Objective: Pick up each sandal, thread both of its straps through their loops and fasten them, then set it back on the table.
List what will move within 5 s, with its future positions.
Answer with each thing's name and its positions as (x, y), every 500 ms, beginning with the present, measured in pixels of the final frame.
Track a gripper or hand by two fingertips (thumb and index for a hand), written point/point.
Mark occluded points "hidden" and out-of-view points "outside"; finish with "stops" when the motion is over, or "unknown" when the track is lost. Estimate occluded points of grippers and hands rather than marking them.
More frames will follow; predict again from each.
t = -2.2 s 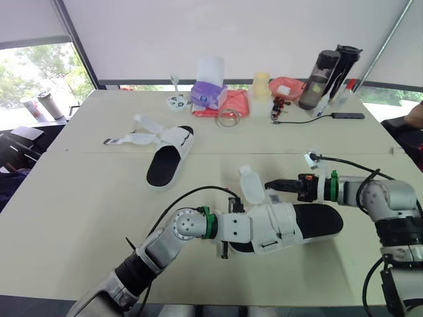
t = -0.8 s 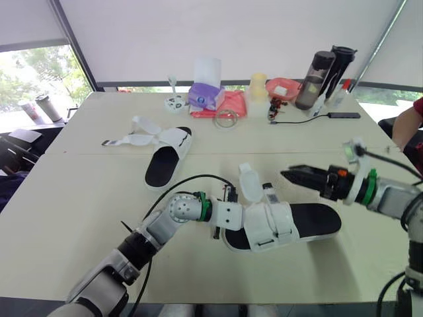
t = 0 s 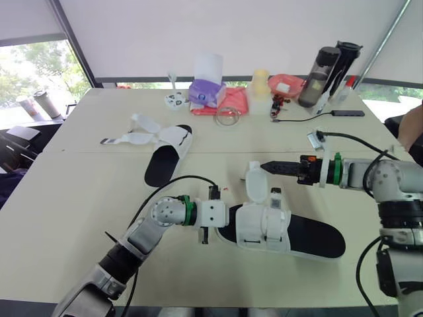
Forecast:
left gripper: (258, 207)/(255, 235) (263, 207)/(258, 236) (266, 207)/(260, 236) (268, 208)/(262, 237) (268, 208)/(262, 237) (267, 208)/(261, 237) (267, 208)/(261, 237) (268, 208)/(262, 237) (269, 210)/(263, 239) (271, 215)/(267, 245) (273, 218)/(268, 247)
right gripper: (260, 166)/(265, 165) (252, 158)/(261, 164) (254, 165)/(260, 172) (241, 156)/(248, 159) (247, 157)/(250, 158) (249, 186)/(251, 185) (255, 209)/(257, 200) (275, 215)/(279, 182) (284, 239)/(288, 217) (268, 281)/(275, 255) (253, 278)/(267, 258)

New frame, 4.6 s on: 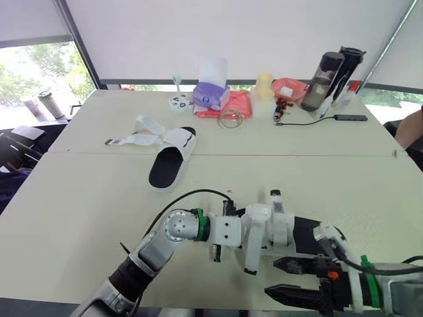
right gripper: (264, 290)/(272, 263) (251, 275)/(265, 256) (241, 266)/(253, 255) (250, 246)/(253, 245) (258, 227)/(261, 226) (260, 222)/(263, 222) (258, 223)/(261, 223) (255, 224)/(259, 224) (255, 226)/(258, 225) (256, 228)/(259, 227) (256, 229)/(259, 228)

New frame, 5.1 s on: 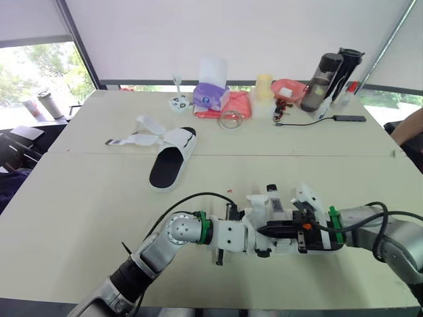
right gripper: (256, 230)/(259, 228) (258, 238)/(261, 236) (256, 246)/(266, 238) (258, 259)/(267, 244) (259, 271)/(269, 249) (261, 284)/(271, 255) (255, 278)/(268, 252) (248, 267)/(262, 250) (249, 264)/(258, 256) (258, 277)/(260, 273) (261, 291)/(262, 287)

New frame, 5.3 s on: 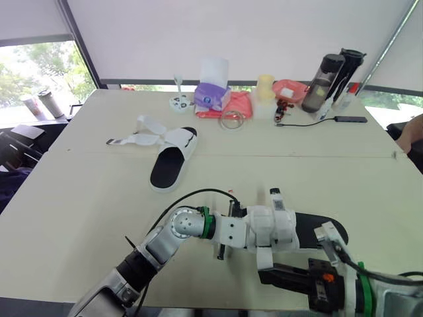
left gripper: (278, 215)/(273, 244) (278, 214)/(275, 243) (279, 214)/(275, 243) (279, 213)/(274, 243) (277, 213)/(273, 242) (277, 213)/(272, 242) (277, 213)/(272, 242) (277, 212)/(272, 241) (274, 211)/(271, 240) (270, 210)/(268, 239) (268, 209)/(266, 238)
right gripper: (259, 276)/(260, 271) (253, 241)/(254, 237) (251, 213)/(255, 210) (255, 214)/(264, 194) (270, 224)/(279, 198) (257, 227)/(265, 198) (252, 221)/(258, 210) (255, 218)/(261, 211) (257, 209)/(264, 204) (256, 200)/(263, 196) (251, 199)/(257, 194)

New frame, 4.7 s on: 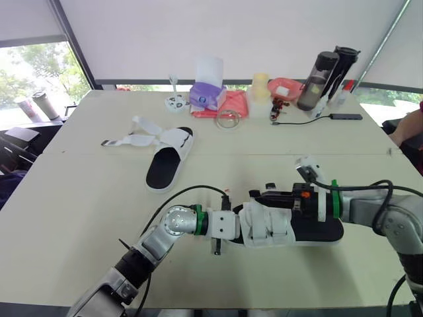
left gripper: (268, 209)/(266, 238) (268, 209)/(266, 238) (267, 209)/(266, 238) (268, 210)/(267, 239) (269, 210)/(267, 239) (270, 210)/(268, 239) (249, 205)/(252, 232) (223, 200)/(233, 223) (207, 196)/(222, 218) (204, 197)/(221, 220) (202, 197)/(220, 222)
right gripper: (254, 199)/(260, 195) (250, 199)/(255, 194) (247, 201)/(256, 191) (245, 188)/(258, 173) (243, 193)/(252, 178) (243, 213)/(250, 197) (258, 222)/(266, 207) (278, 227)/(286, 214) (285, 230)/(294, 220) (273, 227)/(282, 223) (260, 225)/(270, 226)

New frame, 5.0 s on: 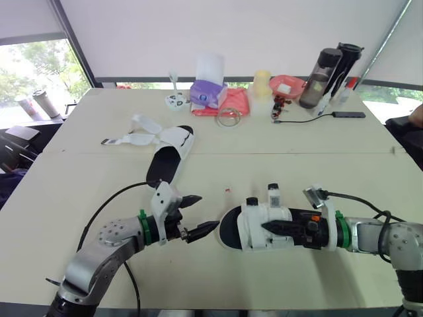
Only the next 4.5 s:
white sandal with black insole: (278, 226) (301, 215) (323, 204) (346, 193) (345, 191) (344, 189) (348, 191) (352, 192) stops
left gripper: (202, 197)/(220, 222) (212, 194)/(229, 219) (221, 190)/(239, 216) (231, 186)/(248, 213) (214, 176)/(234, 198) (190, 162)/(212, 179) (142, 137)/(169, 152) (141, 130)/(158, 149) (154, 128)/(156, 144) (169, 123)/(169, 139)
right gripper: (260, 225)/(270, 226) (290, 201)/(295, 206) (319, 177)/(321, 187) (348, 153)/(346, 168) (333, 171)/(336, 181) (307, 187)/(315, 190) (246, 188)/(256, 177) (228, 176)/(242, 164) (226, 184)/(240, 169) (227, 184)/(243, 169)
human hand: outside outside outside outside outside outside outside (397, 139)/(401, 147) (399, 143)/(404, 151) (403, 148)/(408, 155)

